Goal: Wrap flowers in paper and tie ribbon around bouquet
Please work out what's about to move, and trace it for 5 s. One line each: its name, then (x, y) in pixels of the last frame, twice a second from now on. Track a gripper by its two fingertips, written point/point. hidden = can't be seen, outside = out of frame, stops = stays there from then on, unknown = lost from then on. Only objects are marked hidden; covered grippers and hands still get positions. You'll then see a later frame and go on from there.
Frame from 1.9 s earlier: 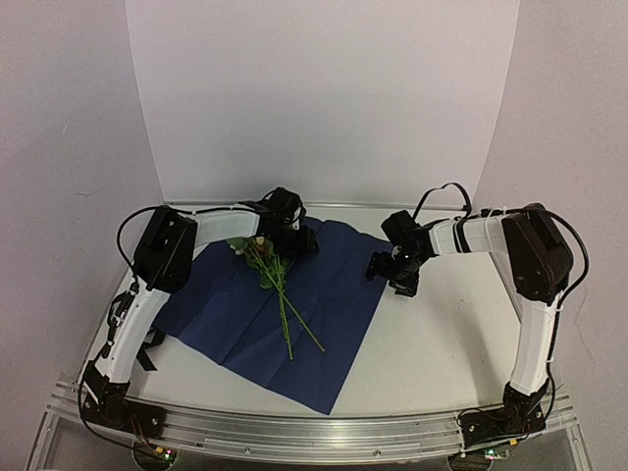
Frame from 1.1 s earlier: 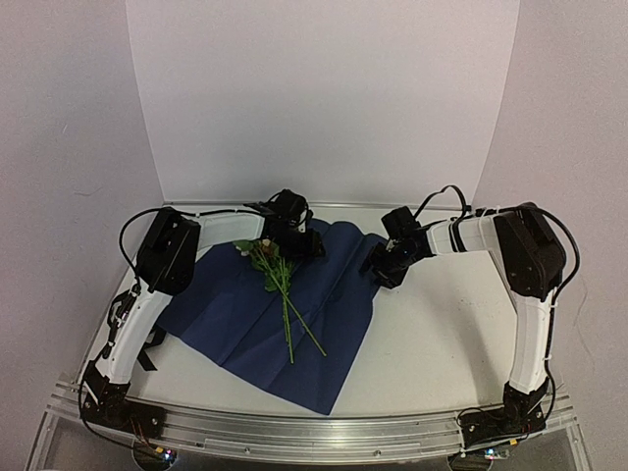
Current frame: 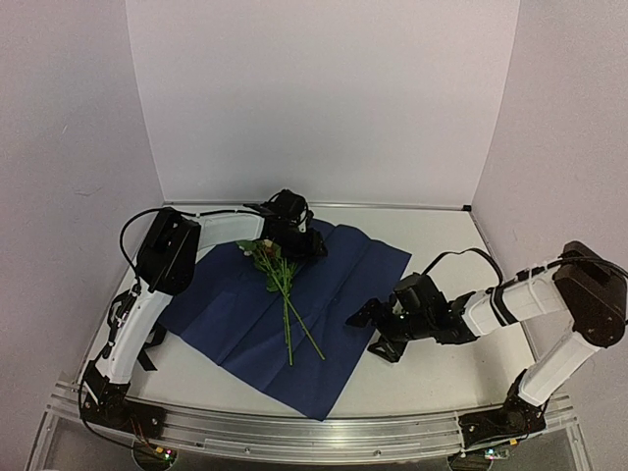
navy wrapping paper: (284, 302) (284, 302) (285, 302) (288, 302) (289, 302) (292, 303) (296, 303) (297, 304) (299, 304) (301, 304) (304, 304)
pink flower stem: (276, 280) (276, 280) (277, 279) (280, 278) (281, 278) (284, 278) (288, 279) (291, 279) (293, 280) stops
cream rose stem: (284, 283) (284, 283) (284, 282) (287, 281) (287, 281) (291, 281) (295, 282) (298, 282) (300, 283) (303, 283) (305, 283)
orange flower stem: (289, 275) (289, 275) (290, 274) (293, 273) (293, 273) (296, 273) (301, 274) (303, 274) (306, 275) (310, 275) (312, 275)
left gripper: (328, 254)/(323, 257) (328, 254)/(323, 257) (329, 254)/(324, 257) (331, 253)/(326, 256) (333, 254)/(328, 256) (337, 255)/(332, 258) (342, 256)/(337, 259) (345, 257)/(340, 260) (347, 258)/(342, 261) (350, 258)/(345, 261) (352, 258)/(347, 261)
right gripper: (346, 323)/(369, 348) (342, 331)/(362, 357) (345, 325)/(364, 350) (354, 314)/(373, 336) (363, 313)/(379, 329) (372, 314)/(381, 324) (379, 315)/(384, 321) (383, 311)/(387, 317) (387, 307)/(390, 313) (390, 304)/(394, 310) (394, 310)/(398, 317)

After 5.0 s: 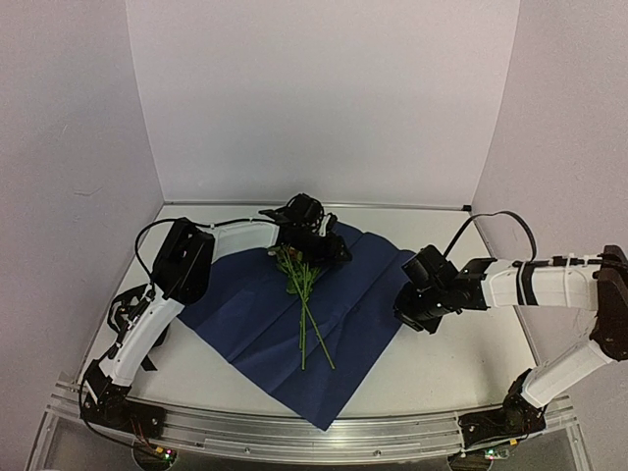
left gripper: (352, 258)/(347, 261) (353, 250)/(348, 253) (308, 221)/(300, 226) (258, 266)/(238, 278) (257, 271)/(237, 283) (255, 276)/(236, 288) (254, 281)/(235, 292) stops
right gripper: (394, 310)/(398, 317) (396, 314)/(409, 321) (344, 273)/(365, 278) (297, 270)/(316, 272) (294, 276)/(314, 277) (291, 282)/(311, 282) (287, 287)/(309, 287) (294, 283)/(312, 282) (300, 278)/(316, 278) (307, 274)/(325, 274) (312, 294)/(330, 292)

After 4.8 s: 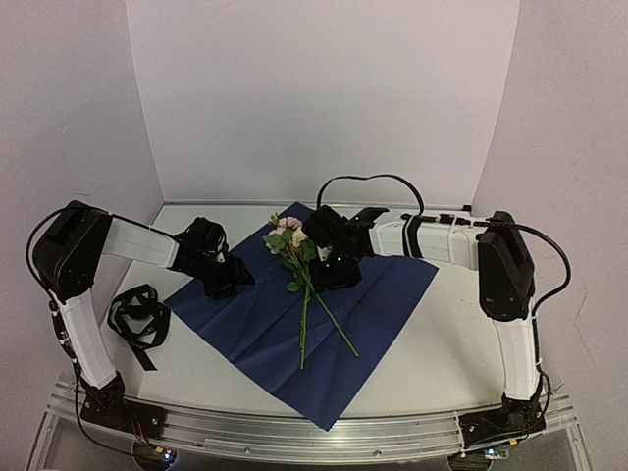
pink flower stem: (305, 273) (307, 272) (317, 271) (318, 247) (321, 234) (330, 239) (339, 248) (342, 253) stops
cream rose stem: (308, 283) (310, 282) (313, 282) (313, 282) (313, 282) (313, 282) (313, 282) (313, 282) (312, 281) (311, 278) (308, 263)
right gripper: (314, 290)/(332, 288) (308, 300)/(325, 299) (312, 303)/(322, 302) (315, 282)/(322, 281) (318, 269)/(325, 269) (324, 271)/(331, 271) (322, 272)/(340, 273) (309, 277)/(335, 279) (303, 282)/(324, 282) (308, 279)/(318, 279) (307, 263)/(315, 262)

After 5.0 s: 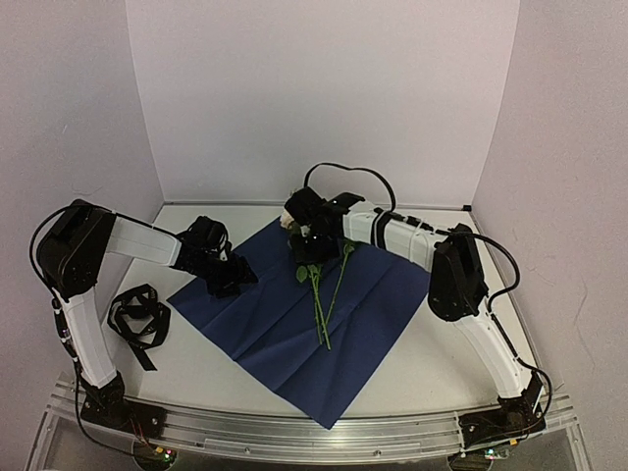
cream rose stem: (308, 263) (303, 263) (298, 263) (296, 263) (296, 263) (296, 263) (294, 261) stops
orange flower stem: (316, 268) (318, 268) (319, 268) (320, 268) (320, 268) (319, 267) (316, 260) (312, 249) (309, 245) (309, 251) (310, 254)
right gripper: (307, 263)/(315, 262) (307, 262)/(322, 261) (307, 261)/(328, 260) (307, 266)/(332, 267) (308, 278)/(331, 279) (311, 285)/(327, 285) (314, 279)/(322, 279) (311, 268)/(319, 268) (307, 264)/(315, 264) (303, 270)/(323, 272) (313, 267)/(340, 270)

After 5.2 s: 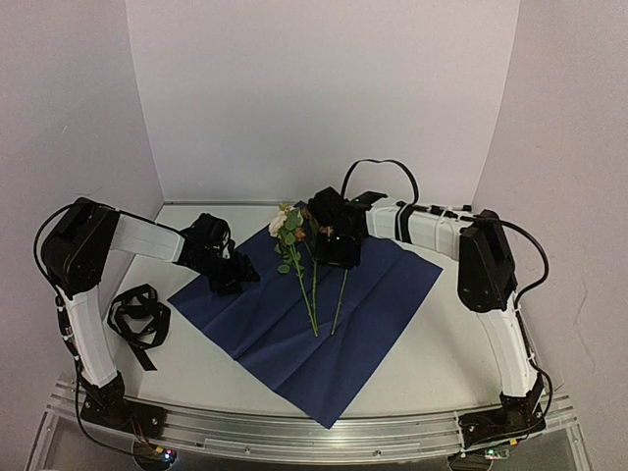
pink flower stem: (346, 254) (346, 254) (345, 255) (337, 252) (322, 238) (308, 245) stops
left gripper: (260, 280)/(242, 291) (260, 280)/(242, 291) (261, 280)/(243, 292) (259, 282)/(241, 294) (258, 282)/(240, 294) (261, 279)/(242, 291) (259, 277)/(240, 289) (251, 278)/(231, 289) (237, 281)/(214, 294) (232, 275)/(206, 291) (291, 272)/(267, 285)
right gripper: (319, 264)/(346, 268) (324, 284)/(351, 287) (329, 300)/(350, 302) (332, 297)/(339, 297) (323, 281)/(330, 281) (314, 292)/(322, 292) (311, 293)/(322, 293) (313, 296)/(340, 295) (335, 301)/(364, 301) (348, 312)/(379, 310) (353, 349)/(379, 351)

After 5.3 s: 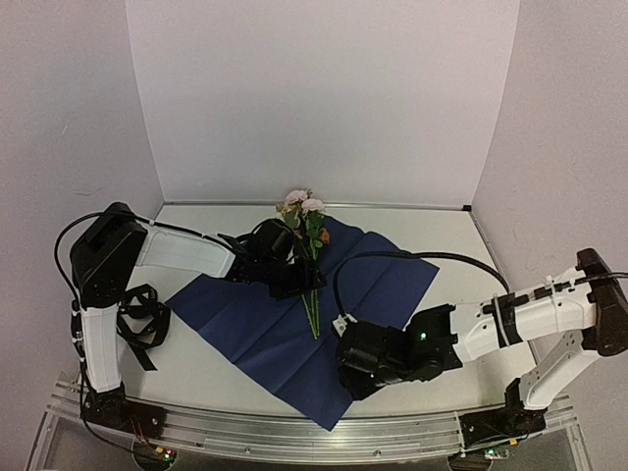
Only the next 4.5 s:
left gripper: (327, 284)/(303, 294) (344, 308)/(322, 317) (344, 322)/(323, 331) (330, 329)/(309, 338) (321, 332)/(299, 339) (314, 330)/(300, 337) (307, 327)/(304, 334) (308, 329)/(306, 335) (315, 345)/(314, 353) (303, 340)/(314, 368)
right gripper: (342, 385)/(359, 399) (349, 413)/(370, 430) (336, 426)/(358, 440) (331, 414)/(350, 428) (344, 399)/(359, 411) (341, 392)/(356, 409) (330, 388)/(348, 411) (325, 388)/(339, 402) (315, 371)/(322, 378) (314, 362)/(320, 368)

